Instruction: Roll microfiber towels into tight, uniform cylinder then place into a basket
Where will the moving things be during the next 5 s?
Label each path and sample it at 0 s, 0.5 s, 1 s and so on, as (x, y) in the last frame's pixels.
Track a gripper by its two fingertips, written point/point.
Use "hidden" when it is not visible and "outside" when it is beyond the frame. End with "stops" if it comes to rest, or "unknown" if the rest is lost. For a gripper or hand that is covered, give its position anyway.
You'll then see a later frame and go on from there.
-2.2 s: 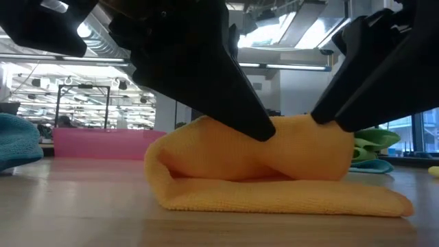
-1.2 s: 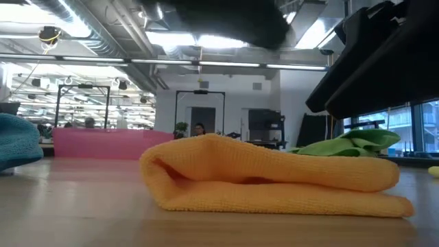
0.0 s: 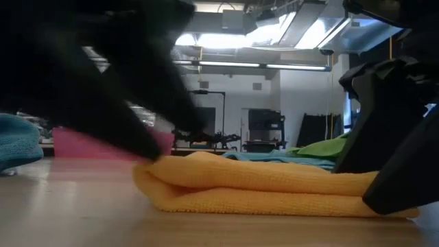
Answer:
orange microfiber towel: (269, 183) (269, 183) (270, 183) (275, 182) (284, 175) (292, 168) (292, 166) (280, 167) (274, 186) (272, 198) (258, 196)
robot's left gripper: (192, 133)/(154, 158) (173, 171)/(136, 209) (175, 184)/(151, 211) (178, 193)/(177, 193) (198, 160)/(198, 160) (223, 124)/(223, 124) (233, 128)/(233, 128) (209, 126)/(208, 126) (220, 105)/(182, 94) (197, 154)/(185, 168) (181, 171)/(173, 181)
robot's right gripper: (376, 202)/(340, 181) (367, 197)/(335, 177) (352, 165)/(322, 148) (425, 144)/(358, 112) outside/(367, 118) outside/(358, 144) (410, 218)/(350, 154) (407, 212)/(349, 149) outside/(380, 123) outside (407, 229)/(402, 225)

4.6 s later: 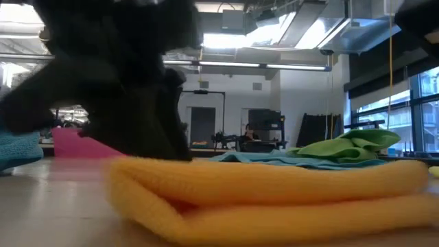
orange microfiber towel: (271, 198) (255, 195) (237, 193) (234, 192) (234, 192) (221, 183) (213, 179) (209, 176) stops
robot's left gripper: (188, 163)/(179, 176) (178, 172)/(169, 182) (211, 137)/(208, 144) (224, 107)/(223, 111) (205, 146)/(204, 154) (201, 138)/(197, 146) (207, 105)/(202, 109) (132, 83)/(100, 88) (113, 108)/(73, 132) (101, 138)/(54, 168) (78, 56)/(4, 67)
robot's right gripper: outside (388, 224)/(386, 223) (351, 192)/(351, 191) (354, 112)/(354, 112) (385, 160)/(383, 159) (337, 180)/(336, 179) (303, 140)/(303, 139) (401, 81)/(392, 81) (396, 164)/(345, 131) (382, 184)/(338, 146) (399, 62)/(360, 51)

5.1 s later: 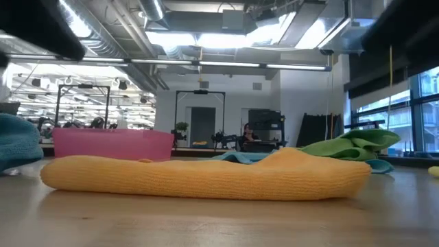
orange microfiber towel: (208, 177) (208, 177) (208, 177) (208, 177) (208, 177) (209, 177) (211, 177) (213, 177) (212, 164) (204, 152) (217, 157)
robot's left gripper: (82, 51)/(11, 55) (117, 53)/(58, 38) (100, 136)/(26, 166) (87, 161)/(21, 195) (97, 163)/(42, 197) (101, 170)/(68, 194) (97, 179)/(87, 186) (94, 187)/(94, 187) (82, 137)/(82, 137) (84, 121)/(84, 121) (89, 143)/(89, 143)
robot's right gripper: (407, 60)/(366, 52) (424, 15)/(372, 39) (406, 145)/(354, 127) (397, 189)/(337, 148) (366, 190)/(325, 151) (361, 199)/(324, 165) (350, 216)/(323, 188) (334, 196)/(332, 194) (352, 178)/(351, 178) (350, 112)/(349, 113) (341, 128)/(340, 129)

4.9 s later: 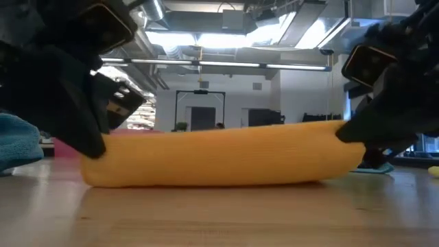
orange microfiber towel: (219, 156) (209, 159) (213, 160) (212, 159) (212, 159) (213, 160) (211, 159) (211, 160) (210, 163) stops
robot's left gripper: (93, 154)/(93, 154) (115, 146)/(115, 146) (125, 147)/(118, 144) (160, 49)/(147, 36) (227, 127)/(222, 128) (205, 162)/(203, 166) (199, 166)/(196, 171) (200, 166)/(197, 171) (200, 166)/(197, 170) (209, 110)/(205, 111) (184, 145)/(173, 158)
robot's right gripper: (345, 136)/(344, 136) (315, 159)/(315, 160) (310, 165)/(310, 165) (310, 166)/(310, 166) (311, 166)/(311, 167) (307, 150)/(305, 153) (312, 80)/(281, 91) (292, 119)/(276, 109) (261, 143)/(260, 142) (268, 155)/(268, 155) (266, 160)/(266, 160)

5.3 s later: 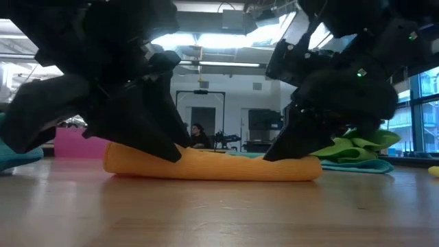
orange microfiber towel: (210, 165) (206, 164) (205, 164) (207, 164) (209, 164) (211, 163) (213, 163) (218, 161) (222, 156) (223, 158) (217, 157)
robot's left gripper: (188, 146)/(178, 158) (194, 146)/(181, 165) (195, 160)/(180, 185) (191, 172)/(186, 179) (191, 177)/(190, 177) (188, 171)/(188, 171) (193, 173)/(193, 173) (196, 170)/(196, 170) (206, 153)/(206, 153) (204, 151)/(204, 151) (185, 158)/(185, 158)
robot's right gripper: (263, 165)/(263, 164) (254, 167)/(254, 167) (254, 168)/(254, 167) (255, 168)/(255, 168) (262, 133)/(261, 132) (301, 120)/(282, 111) (299, 163)/(274, 122) (300, 185)/(276, 145) (304, 191)/(282, 155) (297, 174)/(296, 172) (299, 165)/(297, 164)

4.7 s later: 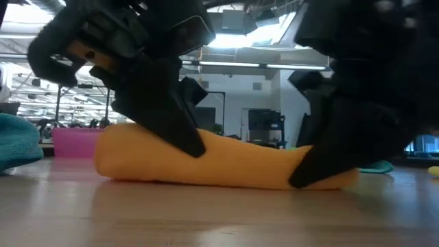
orange microfiber towel: (222, 161) (213, 155) (207, 157) (210, 161) (213, 162) (213, 162) (213, 162) (213, 162) (213, 162) (216, 165) (217, 166)
robot's left gripper: (200, 154)/(200, 154) (173, 152)/(173, 152) (162, 152)/(162, 152) (180, 150)/(172, 146) (206, 84)/(197, 75) (224, 66)/(220, 57) (238, 40)/(228, 13) (228, 39)/(224, 11) (220, 83)/(226, 69) (220, 150)/(228, 152) (216, 168)/(223, 175)
robot's right gripper: (304, 186)/(302, 184) (292, 157)/(290, 157) (273, 169)/(272, 170) (282, 186)/(282, 187) (283, 188)/(282, 189) (283, 189)/(282, 190) (283, 189)/(283, 190) (283, 189)/(282, 189) (284, 189)/(284, 190) (284, 189)/(284, 190) (276, 182)/(273, 183)

